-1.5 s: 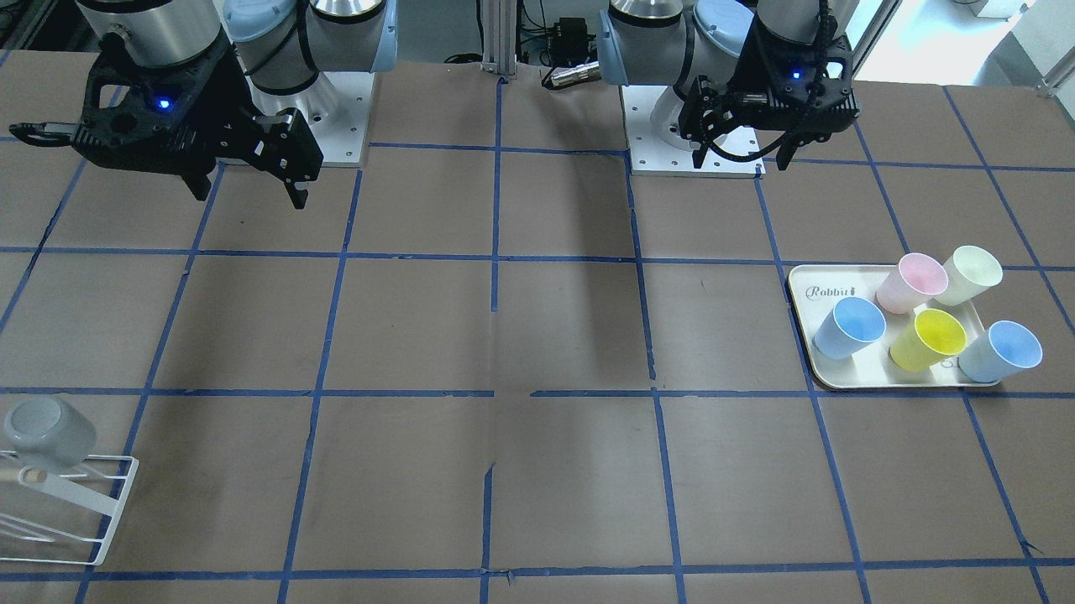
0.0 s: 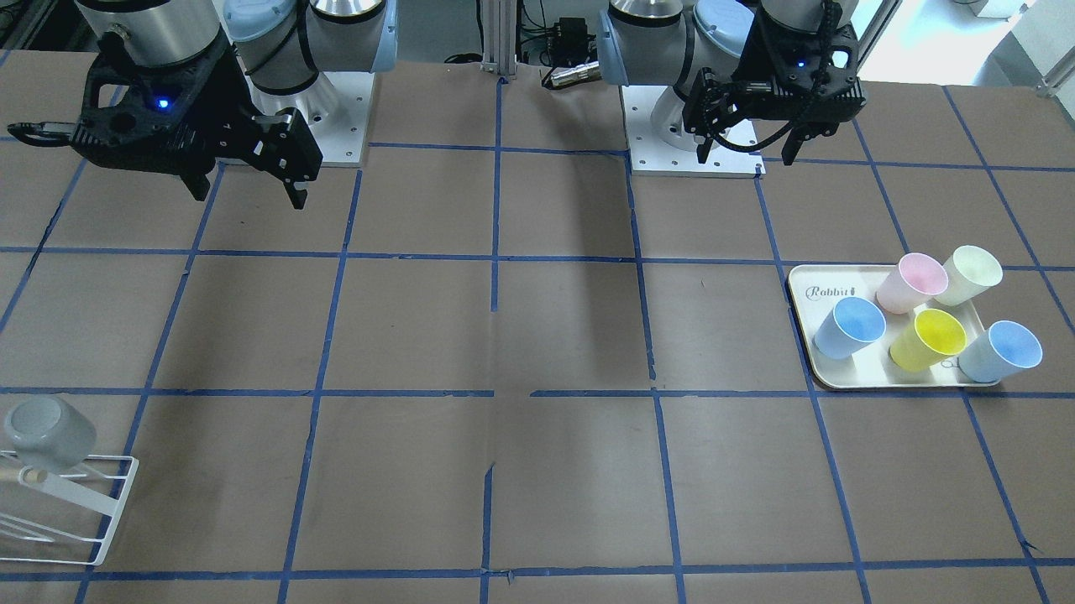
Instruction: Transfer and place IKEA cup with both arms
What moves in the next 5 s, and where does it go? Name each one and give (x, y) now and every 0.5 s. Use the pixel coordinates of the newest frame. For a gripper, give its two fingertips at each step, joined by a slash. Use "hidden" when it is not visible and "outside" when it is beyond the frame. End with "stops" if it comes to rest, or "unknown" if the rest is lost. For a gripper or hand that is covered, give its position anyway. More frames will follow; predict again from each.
grey plastic cup: (50, 433) (50, 433) (50, 433) (50, 433) (50, 433) (50, 433) (50, 433) (50, 433) (50, 433) (50, 424) (47, 398)
robot's right gripper: (298, 203)/(210, 195) (299, 204)/(210, 196) (299, 206)/(211, 198) (299, 208)/(211, 200) (243, 255)/(148, 244) (142, 344)/(40, 327) (77, 400)/outside (79, 417)/outside (87, 427)/outside (77, 427)/(9, 421) (56, 423)/outside

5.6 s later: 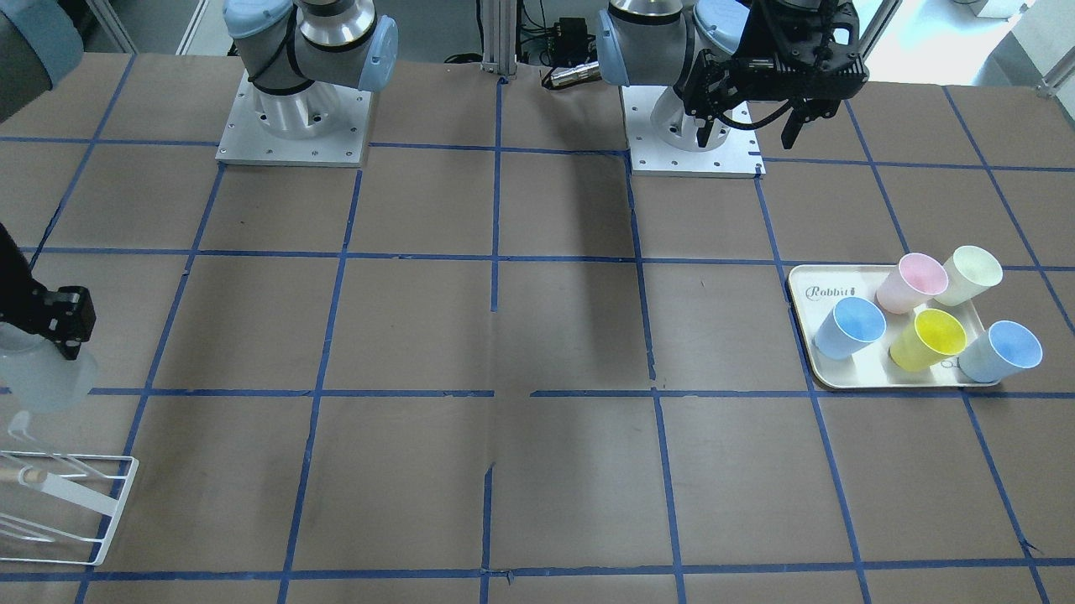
grey plastic cup: (44, 367) (148, 311) (253, 254) (329, 194) (374, 131) (432, 102) (494, 81) (539, 64) (544, 58) (575, 69) (622, 97)
robot's left gripper: (781, 144)/(704, 141) (780, 155)/(706, 150) (763, 161)/(693, 150) (709, 161)/(655, 133) (634, 116)/(605, 58) (593, 68)/outside (587, 51)/outside (565, 57)/outside (539, 22)/outside (542, 1)/outside (616, 69)/(615, 66)
robot's right gripper: (69, 354)/outside (182, 292)/(129, 290) (272, 251)/(241, 238) (323, 194)/(315, 168) (354, 138)/(359, 107) (432, 102)/(438, 70) (501, 80)/(502, 50) (518, 74)/(516, 45) (525, 74)/(521, 45) (515, 81)/(512, 42) (511, 84)/(508, 46)

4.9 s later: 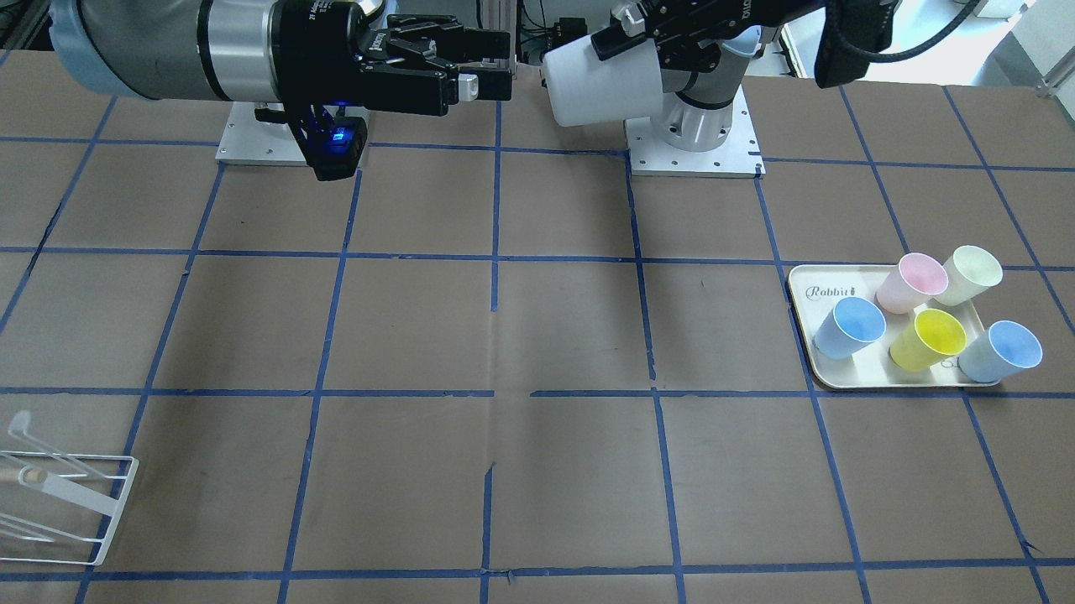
grey plastic cup: (603, 81) (694, 160) (772, 213) (810, 223) (849, 233) (854, 247) (846, 257) (841, 262) stops
robot's left gripper: (595, 48)/(594, 45) (686, 154)/(685, 152) (754, 215)/(751, 215) (813, 234)/(810, 233) (826, 230)/(824, 229) (831, 247)/(828, 247) (826, 256)/(823, 256) (823, 258)/(820, 258) (818, 263)/(816, 262) (818, 271)/(816, 270) (827, 272)/(807, 270)
robot's right gripper: (511, 84)/(509, 46) (513, 80)/(500, 51) (456, 133)/(407, 118) (331, 227)/(262, 212) (279, 271)/(196, 253) (291, 264)/(203, 254) (293, 248)/(203, 244) (305, 233)/(217, 232) stops

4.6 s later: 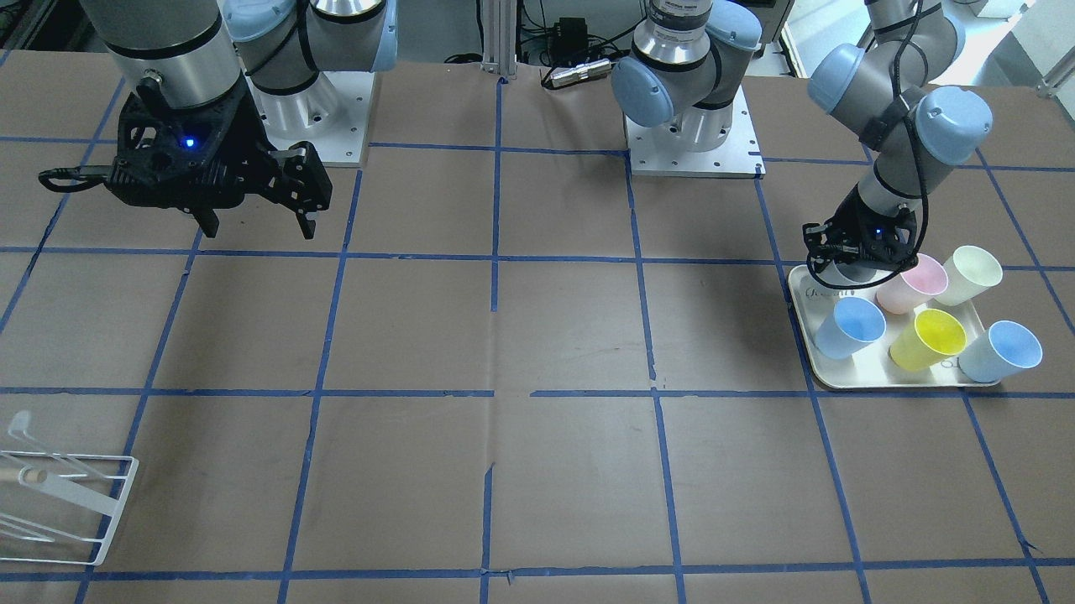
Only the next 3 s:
robot's left gripper: (818, 271)/(815, 271) (834, 272)/(805, 268) (856, 258)/(805, 252) (884, 240)/(824, 232) (909, 227)/(840, 221) (839, 213)/(761, 206) (784, 203)/(706, 191)

